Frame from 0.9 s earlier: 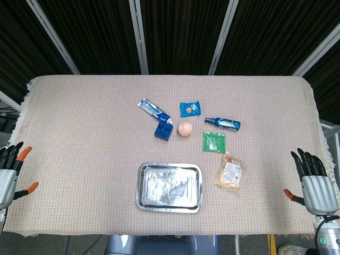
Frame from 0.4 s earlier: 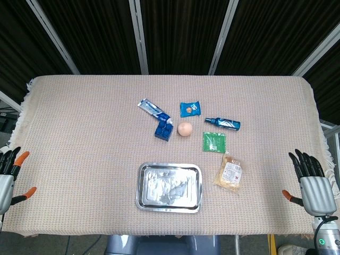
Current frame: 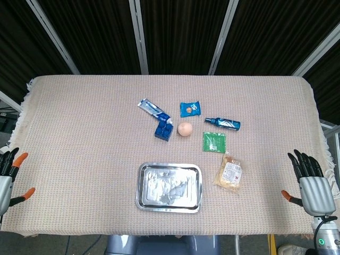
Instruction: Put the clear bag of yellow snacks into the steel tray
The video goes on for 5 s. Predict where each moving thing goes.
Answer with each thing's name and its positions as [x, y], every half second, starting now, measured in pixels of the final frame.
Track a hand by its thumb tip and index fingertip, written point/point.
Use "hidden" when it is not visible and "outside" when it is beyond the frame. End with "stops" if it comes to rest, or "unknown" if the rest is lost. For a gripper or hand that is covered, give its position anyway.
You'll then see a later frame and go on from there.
clear bag of yellow snacks: [230, 173] [230, 173] [230, 173] [230, 173] [230, 173] [230, 174] [224, 174] [200, 177] [179, 188] [177, 187] [177, 185]
right robot hand: [282, 191]/[288, 154] [278, 190]/[282, 152] [252, 188]/[245, 152] [231, 190]/[216, 157] [227, 192]/[210, 160] [231, 191]/[215, 164] [226, 188]/[215, 167] [204, 190]/[191, 171] [185, 199]/[170, 182] [183, 197]/[160, 174] [199, 187]/[178, 158]

